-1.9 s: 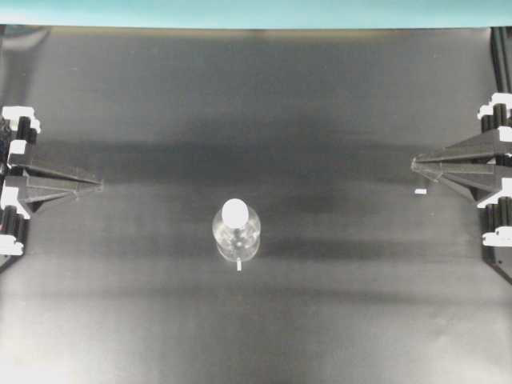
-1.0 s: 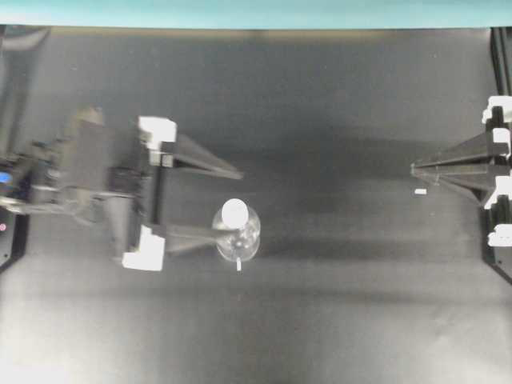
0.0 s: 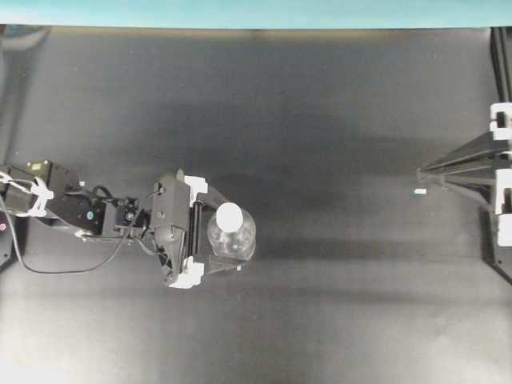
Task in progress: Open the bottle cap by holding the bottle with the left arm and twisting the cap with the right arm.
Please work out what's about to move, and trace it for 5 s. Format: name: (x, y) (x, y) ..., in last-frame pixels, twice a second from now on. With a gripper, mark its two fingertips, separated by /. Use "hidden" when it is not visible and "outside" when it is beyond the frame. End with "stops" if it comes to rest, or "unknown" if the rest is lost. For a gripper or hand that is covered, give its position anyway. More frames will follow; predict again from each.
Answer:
robot's left gripper: (259, 211)/(256, 263) (257, 218)/(255, 261) stops
robot's right gripper: (428, 177)/(428, 171) (361, 223)/(364, 213) (236, 211)/(275, 172) (211, 221)/(256, 186) (218, 230)/(252, 202) (228, 231)/(241, 206) (247, 234)/(240, 205) (245, 233)/(230, 206) (242, 233)/(230, 204) (241, 245)/(232, 186) (215, 231)/(260, 190)

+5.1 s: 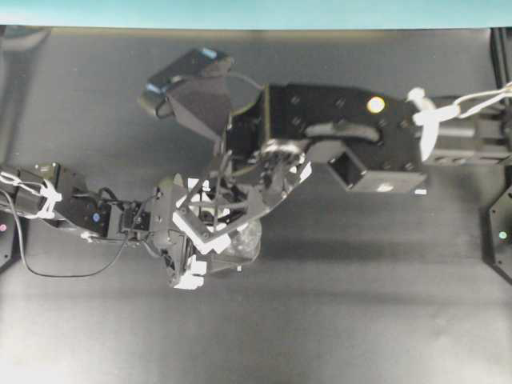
robot's right gripper: (213, 231)/(259, 193) (219, 234)/(255, 204) (231, 230)/(248, 206) (242, 234)/(234, 205) (243, 235)/(232, 207) (246, 250)/(231, 192) (240, 240)/(263, 182) (209, 237)/(255, 200) (225, 232)/(255, 208) (239, 233)/(253, 206) (249, 235)/(242, 205)

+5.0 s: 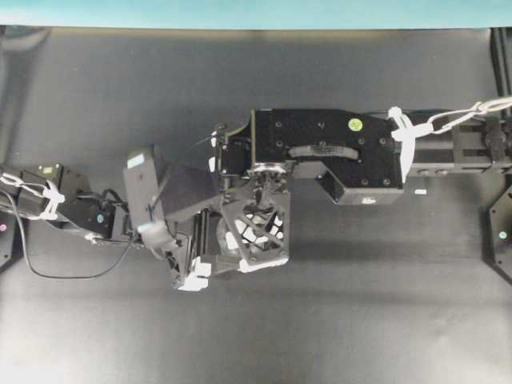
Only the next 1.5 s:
robot's right gripper: (249, 235)/(242, 205) (250, 234)/(241, 205) (253, 239)/(243, 198) (280, 242)/(272, 181)

